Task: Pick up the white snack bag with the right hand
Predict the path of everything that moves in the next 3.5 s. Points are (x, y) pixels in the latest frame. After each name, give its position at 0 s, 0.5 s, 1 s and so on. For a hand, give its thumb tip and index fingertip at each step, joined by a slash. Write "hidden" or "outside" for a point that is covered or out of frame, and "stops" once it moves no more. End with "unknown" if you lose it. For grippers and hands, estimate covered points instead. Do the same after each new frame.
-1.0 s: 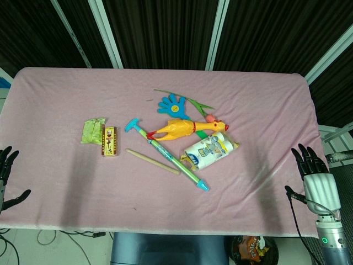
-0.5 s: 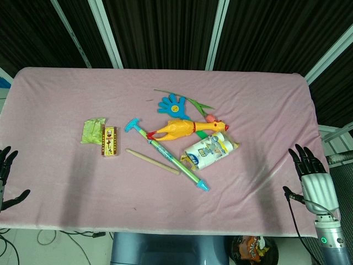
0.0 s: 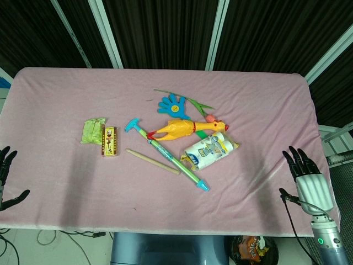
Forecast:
white snack bag: (210, 151) (210, 151) (210, 151) (210, 151) (208, 151) (210, 150) (227, 146) (265, 158)
right robot hand: (280, 189)/(283, 151) (246, 185)/(238, 150) (220, 173)/(207, 140) (212, 168)/(199, 135) (202, 167)/(188, 137) (205, 164)/(190, 141) (223, 159)/(209, 134) (261, 174)/(251, 143)

